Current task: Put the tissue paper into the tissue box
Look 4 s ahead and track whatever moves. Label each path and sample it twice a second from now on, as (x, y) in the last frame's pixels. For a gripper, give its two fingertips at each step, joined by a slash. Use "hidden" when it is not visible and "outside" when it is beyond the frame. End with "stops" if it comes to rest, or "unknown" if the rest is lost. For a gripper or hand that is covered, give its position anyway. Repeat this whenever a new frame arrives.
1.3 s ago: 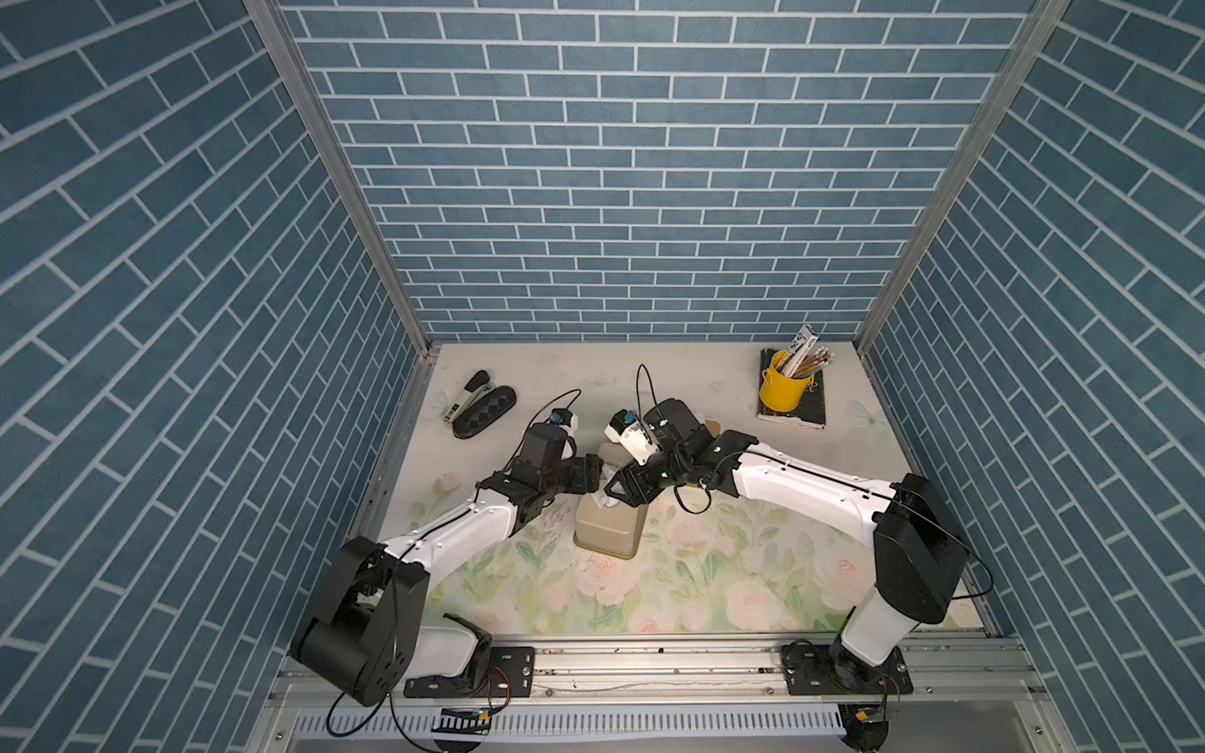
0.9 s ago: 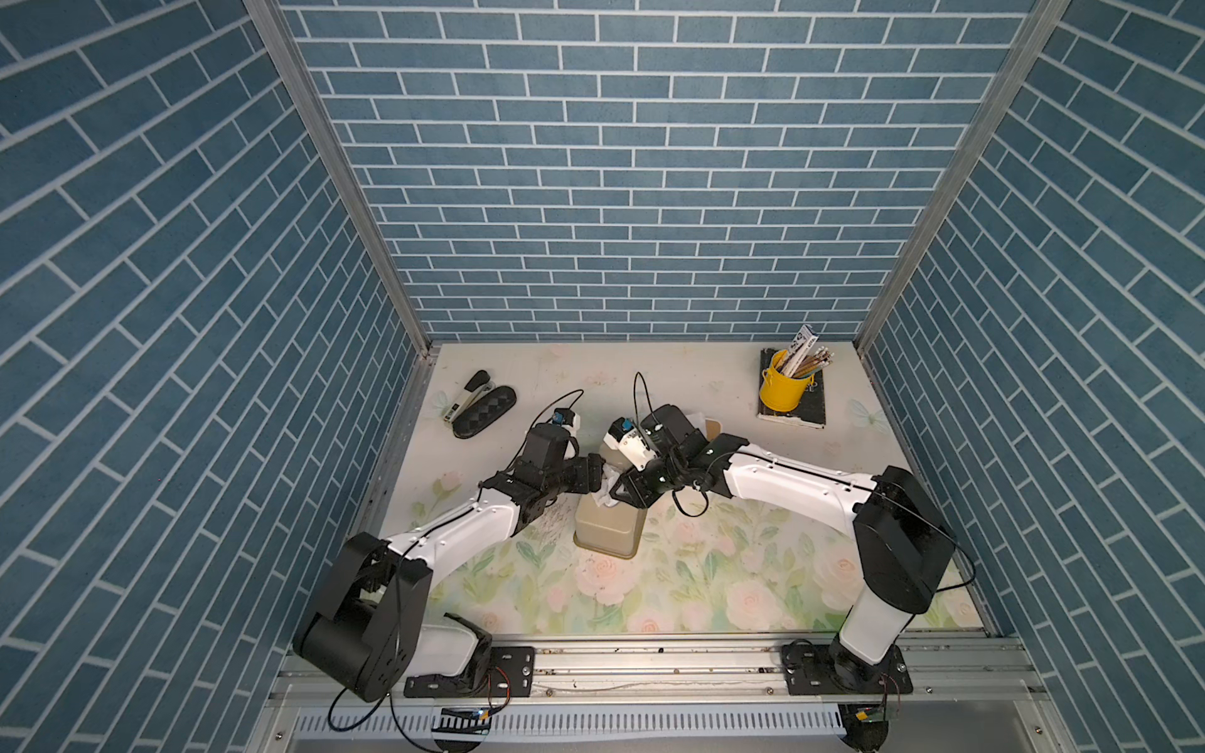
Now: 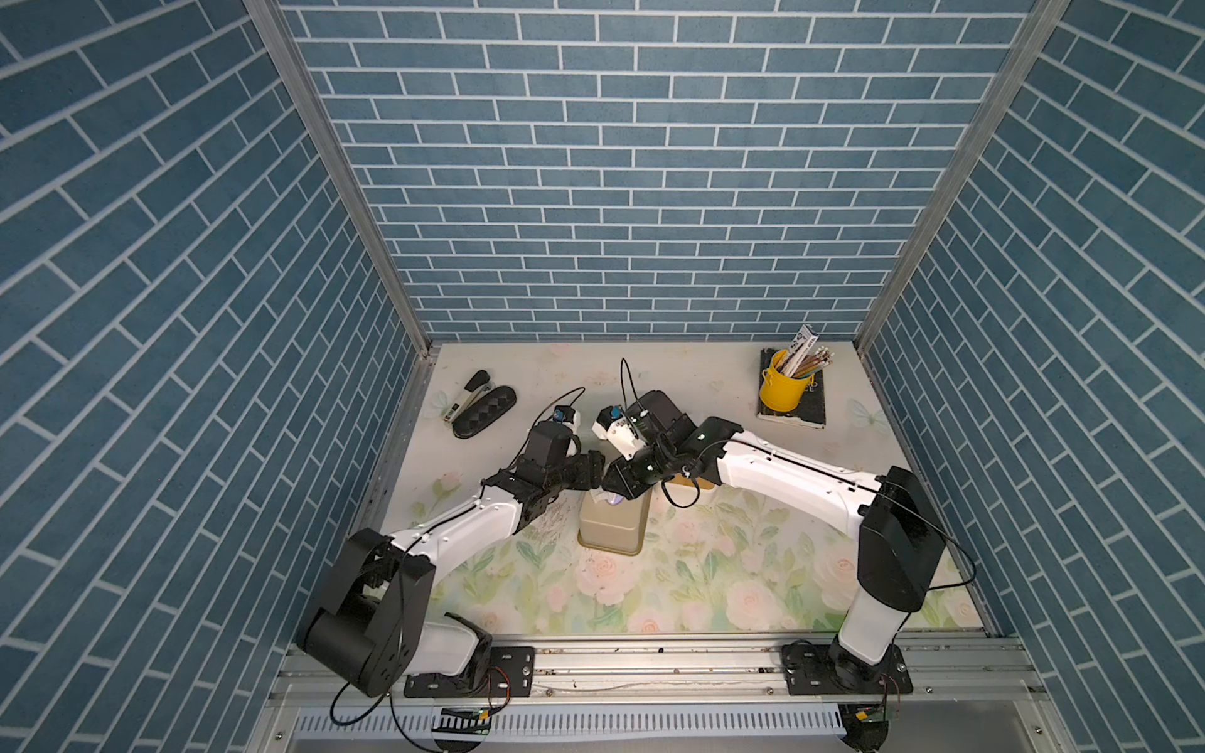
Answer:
beige tissue box: (616, 497) (616, 497) (616, 497) (616, 497) (616, 497) (615, 493) (604, 478) (597, 469) (597, 469)
white tissue paper: (612, 488) (610, 486) (610, 487) (610, 488) (610, 488) (610, 483) (604, 463) (591, 454) (591, 454)
robot's left gripper: (571, 459)/(603, 460) (567, 423)/(602, 428) (623, 440)/(654, 463) (616, 452)/(640, 478) (617, 462)/(633, 481) (620, 476)/(621, 477) (610, 444)/(610, 445) (488, 413)/(540, 411) (450, 459)/(500, 447)
robot's right gripper: (601, 487)/(606, 484) (648, 449)/(664, 441) (681, 455)/(698, 450) (693, 452)/(708, 448) (692, 453)/(706, 449) (692, 453)/(706, 450) (696, 455)/(710, 452) (734, 426)/(778, 423) (792, 450)/(839, 455)

